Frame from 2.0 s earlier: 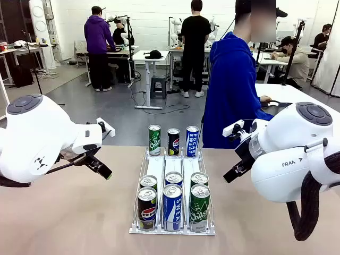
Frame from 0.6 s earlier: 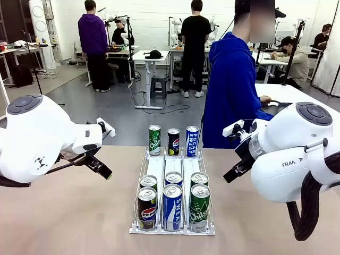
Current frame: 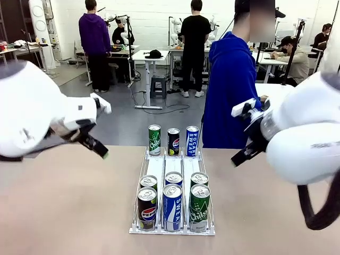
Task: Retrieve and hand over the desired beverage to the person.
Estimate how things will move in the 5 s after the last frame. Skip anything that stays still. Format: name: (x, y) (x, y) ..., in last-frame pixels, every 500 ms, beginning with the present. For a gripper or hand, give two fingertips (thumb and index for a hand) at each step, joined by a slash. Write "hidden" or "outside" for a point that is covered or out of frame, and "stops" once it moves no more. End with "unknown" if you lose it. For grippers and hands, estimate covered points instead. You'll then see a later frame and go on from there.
black serving tray: hidden (292, 115) (291, 115) (273, 115) (256, 114) (239, 114) (200, 111) (180, 109) (177, 105) (172, 106) (170, 108)
hand on the left: outside (305, 124)/(301, 128) (301, 124)/(297, 128) (271, 120)/(268, 124) (241, 116)/(238, 121) (211, 112)/(209, 117) (170, 105)/(169, 111) (148, 99)/(148, 105) (144, 94)/(143, 100) (136, 96)/(136, 102) (133, 98)/(133, 105)
hand on the right: (265, 99)/(269, 99) (263, 99)/(267, 100) outside outside outside (254, 105)/(260, 111) (225, 105)/(228, 111) (218, 105)/(216, 112) (218, 101)/(215, 107) (213, 100)/(210, 107) (209, 101)/(208, 109)
robot's left gripper: (105, 153)/(87, 141) (87, 98)/(67, 86) (87, 100)/(67, 88) (55, 89)/(39, 87) (16, 87)/(5, 92) (14, 83)/(6, 91) stops
robot's right gripper: (255, 151)/(235, 162) (283, 103)/(259, 116) (286, 97)/(260, 111) (318, 107)/(300, 112) outside outside outside stops

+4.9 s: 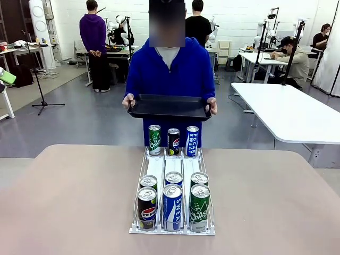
black serving tray: (169, 107) (172, 109) (175, 109) (176, 109) (177, 110) (176, 111) (177, 111) (179, 110) (178, 111) (177, 113) (174, 114)
green Chilsung Cider can: (155, 140) (155, 140) (155, 140) (155, 140) (155, 140) (154, 121) (154, 95) (153, 109) (154, 136) (154, 139) (154, 140)
hand on the left: (133, 98)/(133, 104) (134, 101)/(133, 108) (139, 100)/(139, 107) (149, 103)/(142, 105) (162, 130)/(151, 134) (161, 112)/(149, 115) (161, 84)/(150, 86) (160, 98)/(148, 101) (157, 123)/(146, 128) (141, 109)/(130, 119) (137, 106)/(132, 114)
hand on the right: (209, 101)/(208, 108) (209, 103)/(209, 110) (211, 104)/(212, 112) (212, 105)/(212, 114) (212, 104)/(214, 113) (212, 106)/(212, 115) (213, 105)/(213, 114) (214, 105)/(215, 114) (213, 105)/(214, 114) (212, 107)/(213, 116) (209, 107)/(210, 115)

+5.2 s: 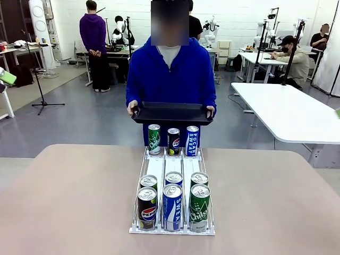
black serving tray: (172, 114) (172, 115) (174, 113) (176, 109) (177, 106) stops
hand on the left: (137, 106)/(135, 113) (135, 108)/(135, 114) (137, 106)/(136, 113) (140, 101)/(139, 108) (142, 97)/(141, 105) stops
hand on the right: (207, 107)/(208, 115) (207, 108)/(208, 117) (209, 107)/(210, 114) (213, 102)/(213, 109) outside outside outside outside outside outside outside
robot's right gripper: outside/(335, 115) (269, 135)/(240, 133) (241, 143)/(211, 140) (241, 143)/(210, 140) (230, 156)/(198, 155) (223, 179)/(191, 177) (217, 187)/(186, 185) (220, 192)/(188, 190) (219, 197)/(188, 194) (212, 203)/(194, 201) (207, 201)/(196, 200)

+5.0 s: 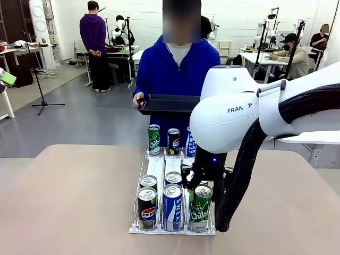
black serving tray: (177, 105) (178, 105) (179, 105) (182, 104) (178, 101) (173, 115) (170, 135) (169, 137) (170, 137) (172, 135) (174, 133)
green Chilsung Cider can: (200, 194) (203, 172) (205, 150) (199, 113) (194, 104) (193, 103) (193, 103) (193, 103) (199, 99) (202, 105) (205, 114)
hand on the left: (143, 96)/(142, 104) (144, 95)/(142, 103) (145, 95)/(143, 102) (148, 95)/(144, 100) (140, 93)/(135, 98) (129, 105)/(123, 113) (124, 123)/(116, 134) (123, 126)/(114, 138) (125, 125)/(116, 136) (127, 122)/(118, 134) (129, 119)/(120, 131)
hand on the right: outside outside outside (223, 99)/(222, 105) (220, 97)/(220, 104) (220, 105)/(224, 118) (220, 118)/(224, 135) (222, 118)/(224, 135) (222, 118)/(225, 135) (223, 117)/(227, 134) (224, 115)/(230, 133)
robot's right gripper: (207, 201)/(196, 200) (213, 195)/(193, 195) (221, 142)/(195, 143) (212, 95)/(188, 93) (207, 92)/(184, 90) (206, 91)/(183, 89) (206, 92)/(183, 89) (206, 92)/(183, 89) (211, 89)/(190, 86) (215, 92)/(198, 89) (216, 106)/(199, 103)

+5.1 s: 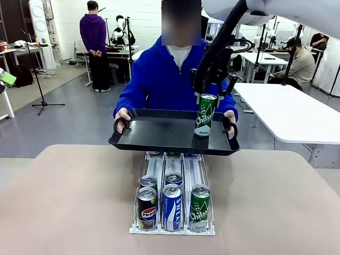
black serving tray: (175, 132) (175, 132) (175, 129) (175, 114) (174, 102) (173, 105) (171, 109) (170, 111) (169, 111) stops
green Chilsung Cider can: (205, 115) (205, 116) (205, 114) (202, 100) (198, 89) (195, 93) (192, 97) (190, 100) (189, 100) stops
black Pepsi can: (173, 142) (173, 142) (173, 142) (173, 142) (173, 142) (173, 142) (173, 142) (173, 142) (173, 142) (173, 142) (174, 134)
hand on the left: (130, 118)/(121, 130) (130, 118)/(122, 130) (132, 115)/(123, 126) (135, 103)/(128, 110) (139, 94)/(133, 99) (140, 99)/(134, 104) (141, 103)/(135, 109) (141, 106)/(135, 112) stops
hand on the right: (225, 115)/(230, 132) (223, 115)/(229, 133) (221, 112)/(228, 130) (217, 101)/(223, 115) (210, 96)/(217, 104) (207, 100)/(213, 107) (203, 104)/(209, 110) (203, 105)/(207, 110) (200, 107)/(200, 111) (174, 131)/(169, 132) (174, 128)/(169, 130)
robot's right gripper: (215, 108)/(199, 105) (218, 110)/(197, 107) (221, 105)/(194, 102) (239, 80)/(206, 77) (263, 112)/(228, 109) (263, 109)/(227, 105) (270, 107)/(236, 106) outside/(337, 112) outside outside outside

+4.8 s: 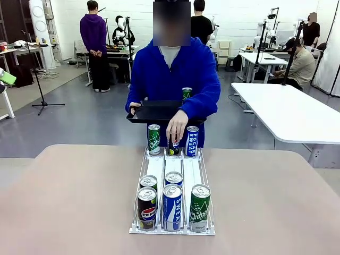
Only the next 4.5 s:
black Pepsi can: (173, 142) (176, 121) (178, 102) (178, 89) (176, 104) (174, 132) (173, 136) (172, 141) stops
hand on the right: (173, 138)/(168, 140) (175, 114)/(170, 117) (177, 93)/(172, 95) (178, 80)/(173, 81) (176, 95)/(171, 97) (175, 123)/(172, 126) (192, 117)/(192, 125) (209, 110)/(213, 125) (205, 107)/(205, 116) (205, 108)/(205, 117)
robot's left gripper: (14, 83)/(5, 91) (14, 83)/(5, 91) (14, 83)/(5, 91) (14, 83)/(5, 91) (14, 83)/(5, 91) (14, 83)/(5, 91) (14, 83)/(5, 91) (21, 84)/(12, 91) (83, 103)/(70, 102) (140, 128)/(112, 125)

